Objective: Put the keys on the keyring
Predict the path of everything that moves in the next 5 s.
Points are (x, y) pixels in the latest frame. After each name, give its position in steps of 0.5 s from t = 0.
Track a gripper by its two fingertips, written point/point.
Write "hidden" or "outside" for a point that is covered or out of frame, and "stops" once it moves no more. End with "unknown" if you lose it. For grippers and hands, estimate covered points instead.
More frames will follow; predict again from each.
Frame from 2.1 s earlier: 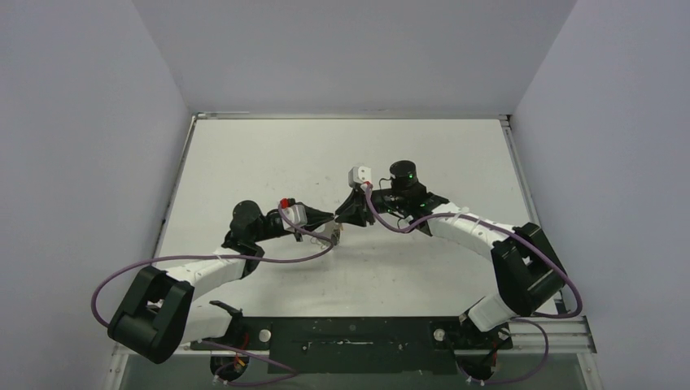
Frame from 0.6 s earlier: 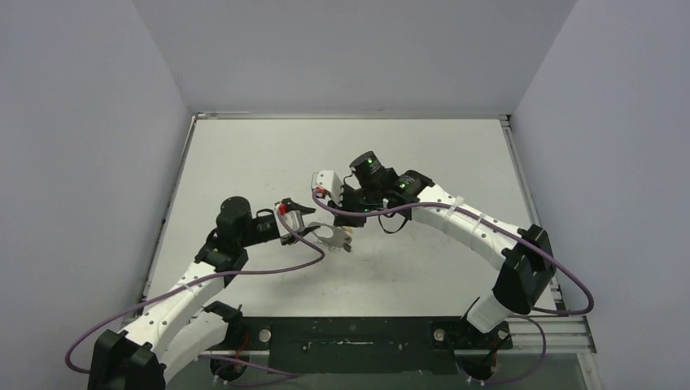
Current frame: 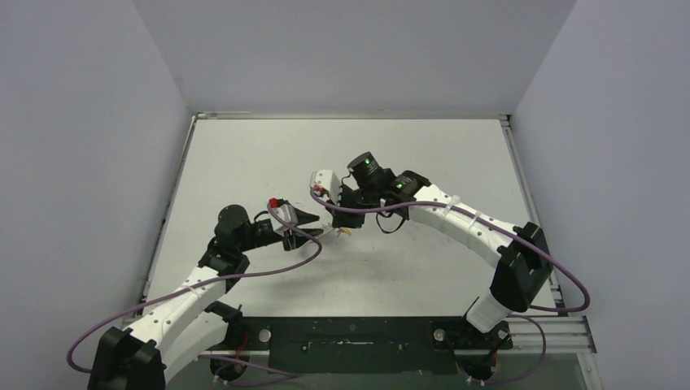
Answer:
robot's left gripper: (321, 219)/(323, 227) (324, 223)/(330, 237) (325, 224)/(332, 232) (331, 223)/(336, 230) (334, 226)/(334, 226) (330, 226)/(330, 226) stops
robot's right gripper: (333, 224)/(333, 224) (330, 226)/(330, 226) (328, 224)/(328, 224) (328, 225)/(328, 225) (328, 221)/(328, 221) (329, 222)/(329, 222) (337, 226)/(339, 217) (327, 215)/(329, 204) (328, 220)/(331, 209) (325, 224)/(328, 212) (320, 231)/(322, 217)

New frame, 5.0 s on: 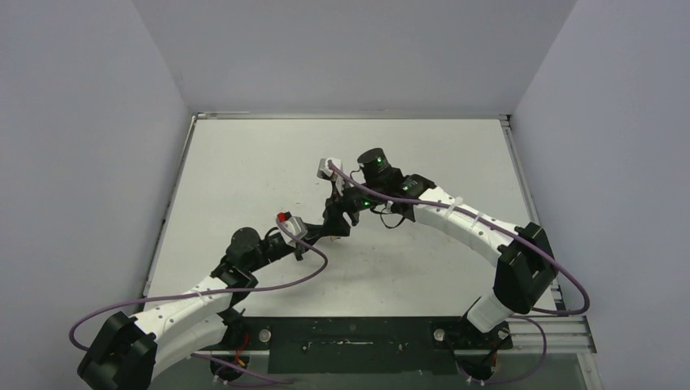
robot's right gripper: (319, 233)/(322, 218) (327, 225)/(332, 212) (327, 216)/(333, 205) (325, 224)/(329, 214) (329, 231)/(330, 226) (331, 232)/(333, 227) (340, 235)/(342, 224) (338, 234)/(338, 218) (326, 237)/(325, 230) (324, 241)/(323, 233) (323, 239)/(323, 238)

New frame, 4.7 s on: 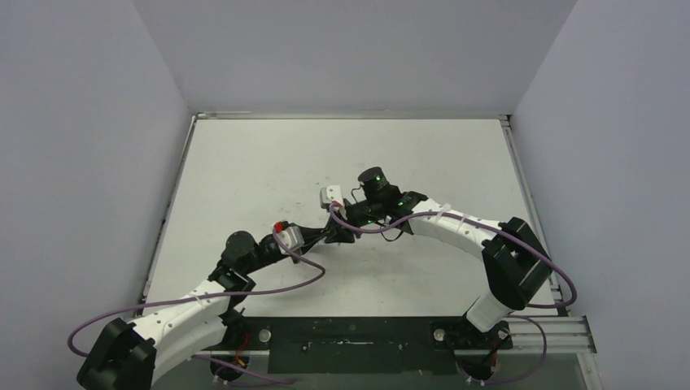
small key with tag: hidden hidden hidden hidden hidden (342, 239) (339, 238) (331, 235) (325, 233) stops
robot's left gripper: (328, 232)/(328, 232) (322, 224)/(326, 232) (308, 214)/(314, 226) (315, 225)/(318, 230) (324, 223)/(327, 229) (327, 222)/(328, 224) (323, 223)/(323, 223) stops
robot's right gripper: (324, 240)/(324, 234) (324, 240)/(324, 239) (334, 236)/(334, 234) (330, 230)/(331, 229) (330, 231)/(331, 230) (329, 229)/(330, 228) (328, 230)/(328, 229) (328, 222)/(332, 207) (321, 223)/(323, 214) (321, 227)/(321, 227) (323, 237)/(323, 233)

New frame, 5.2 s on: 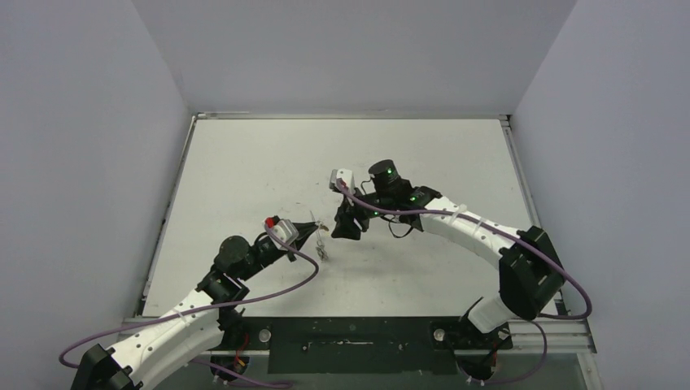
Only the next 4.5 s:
small key with tag: (323, 227) (322, 227) (323, 233) (328, 230) (330, 209) (331, 192) stops
robot's left gripper: (318, 224)/(318, 224) (318, 223)/(318, 223) (319, 224)/(319, 224) (325, 206)/(325, 206) (298, 162)/(324, 173) (240, 183)/(270, 185) (229, 209)/(259, 209) (215, 212)/(246, 208) (223, 215)/(252, 213) (219, 205)/(248, 201)
robot's right gripper: (331, 235)/(333, 222) (323, 230)/(324, 218) (322, 234)/(322, 234) (344, 223)/(352, 205) (368, 207)/(385, 192) (423, 200)/(451, 198) (445, 213)/(475, 216) (447, 200)/(477, 203) (442, 194)/(472, 197) (442, 196)/(471, 198)

